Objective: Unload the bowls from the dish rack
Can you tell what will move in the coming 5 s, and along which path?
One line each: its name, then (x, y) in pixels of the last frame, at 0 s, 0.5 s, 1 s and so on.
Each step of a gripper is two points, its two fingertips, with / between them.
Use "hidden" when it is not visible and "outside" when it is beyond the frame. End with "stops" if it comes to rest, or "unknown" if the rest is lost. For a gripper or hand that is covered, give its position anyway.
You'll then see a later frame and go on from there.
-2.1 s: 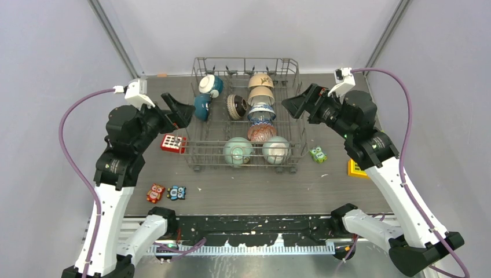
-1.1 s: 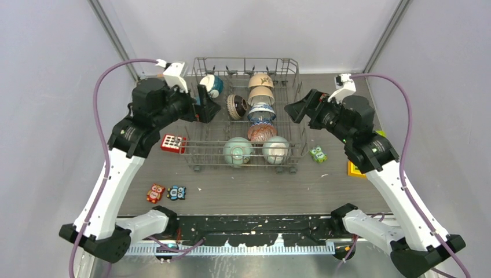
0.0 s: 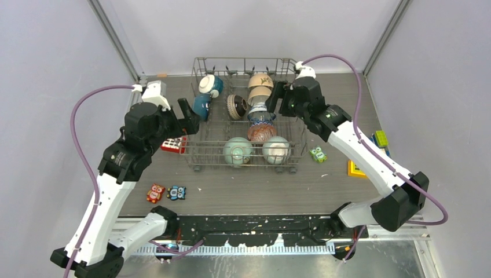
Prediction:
robot's left gripper: (174, 120)/(199, 116) (178, 128)/(203, 125) (181, 128)/(204, 126) (180, 123)/(204, 120) (183, 125)/(206, 123) (186, 128)/(208, 127) stops
robot's right gripper: (268, 102)/(288, 104) (282, 104)/(300, 106) (269, 110)/(285, 110) (262, 98)/(275, 98) (259, 98)/(269, 92) (263, 99)/(272, 89) (264, 99)/(269, 91) (262, 98)/(266, 91) (263, 94)/(265, 91) stops

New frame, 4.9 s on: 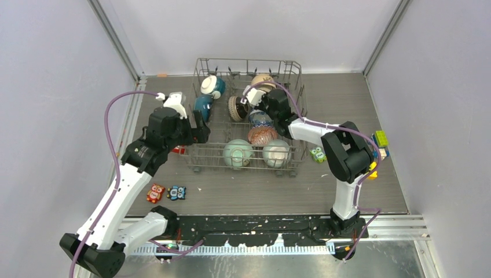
robot's left gripper: (186, 131)/(209, 130) (188, 130)/(210, 129) (190, 129)/(212, 127) (191, 129)/(212, 127) (191, 129)/(212, 126) (190, 126)/(212, 123) (170, 130)/(194, 124) (173, 136)/(197, 130) stops
robot's right gripper: (265, 95)/(266, 93) (265, 95)/(267, 93) (266, 96)/(267, 94) (264, 98)/(269, 89) (260, 103)/(268, 91) (263, 89)/(277, 76) (311, 58)/(328, 64) (265, 68)/(278, 74) (219, 87)/(229, 93) (209, 91)/(218, 98) (206, 101)/(215, 108)

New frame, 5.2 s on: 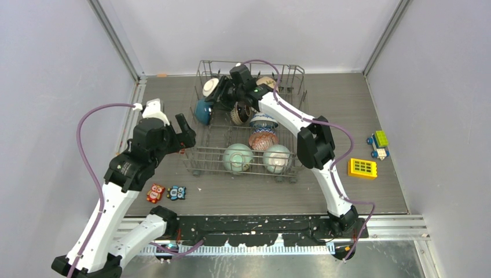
blue bowl with tan interior: (204, 111) (204, 111) (203, 111) (203, 111) (202, 108) (202, 101) (203, 92) (220, 92) (247, 114) (255, 145) (248, 168)
robot's left gripper: (170, 138)/(194, 132) (170, 138)/(194, 133) (170, 139)/(193, 133) (169, 139)/(193, 134) (169, 140)/(193, 134) (168, 140)/(191, 134) (166, 137)/(190, 131) (165, 132)/(188, 125) (175, 121)/(197, 114) (198, 115)/(218, 114) (211, 129)/(229, 141)
robot's right gripper: (205, 102)/(213, 107) (203, 104)/(210, 109) (203, 106)/(206, 109) (203, 104)/(204, 106) (204, 101)/(205, 102) (204, 92)/(204, 93) (204, 83)/(204, 84) (217, 83)/(218, 83) (245, 121)/(246, 120) (256, 164)/(257, 160) (250, 190)/(249, 187)

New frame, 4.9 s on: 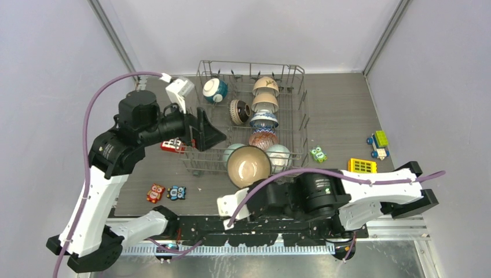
blue bowl with tan interior: (249, 167) (244, 172) (245, 172) (245, 173) (245, 172) (245, 168) (233, 140) (203, 99) (175, 84) (158, 88) (157, 99)
robot's left gripper: (208, 126)/(227, 136) (229, 143)/(245, 162) (223, 146)/(235, 160) (233, 149)/(240, 158) (236, 155)/(237, 157) (236, 155)/(236, 156) (220, 125)/(221, 125) (183, 95)/(184, 95) (159, 90)/(160, 90) (142, 104)/(142, 103) (150, 112)/(150, 111)
robot's right gripper: (251, 188)/(250, 185) (248, 192)/(247, 189) (249, 192)/(248, 190) (249, 193)/(248, 190) (249, 193)/(248, 190) (252, 205)/(245, 179) (246, 190)/(257, 153) (274, 132)/(301, 114) (282, 103)/(310, 100) (292, 110)/(315, 115) (296, 122)/(320, 126)

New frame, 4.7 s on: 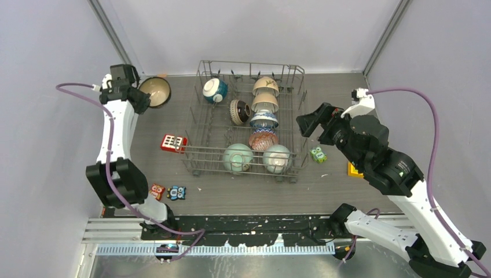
blue bowl with tan interior: (154, 92) (160, 104) stops
robot's left gripper: (146, 106)/(147, 105) (154, 118)/(154, 118) (153, 116)/(153, 116) (153, 113)/(154, 111) (151, 115)/(156, 106) (145, 113)/(155, 94) (150, 106)/(166, 88) (161, 119)/(178, 106) (164, 126)/(180, 113) (165, 129)/(183, 116) (169, 129)/(188, 118)
robot's right gripper: (298, 117)/(321, 122) (295, 122)/(318, 126) (292, 120)/(316, 123) (291, 120)/(316, 122) (293, 120)/(318, 122) (290, 120)/(313, 121) (263, 108)/(285, 109) (230, 95)/(249, 100) (215, 79)/(231, 88) (217, 79)/(233, 88) (211, 82)/(226, 91)

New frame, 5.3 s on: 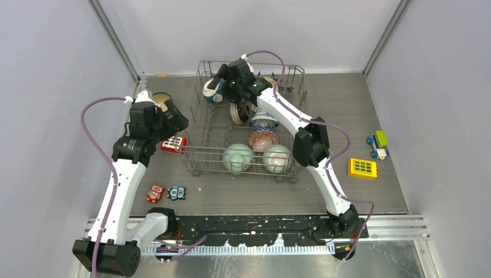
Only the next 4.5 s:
wire dish rack with bowls: (247, 120) (247, 120) (247, 120) (247, 120) (247, 120) (247, 120) (247, 120) (256, 122) (266, 126) (268, 126)
robot's left gripper: (167, 131)/(186, 120) (166, 134)/(186, 122) (169, 133)/(188, 123) (178, 130)/(196, 123) (166, 126)/(187, 118) (172, 142)/(196, 136) (177, 152)/(200, 145) (186, 145)/(207, 138) (194, 134)/(215, 128) (195, 126)/(218, 120)
robot's right gripper: (208, 87)/(225, 98) (210, 87)/(225, 100) (214, 77)/(232, 85) (228, 77)/(249, 83) (302, 67)/(323, 78) (297, 87)/(316, 94) (304, 101)/(311, 103) (316, 117)/(318, 118) (324, 132)/(327, 134) (312, 127)/(329, 136)

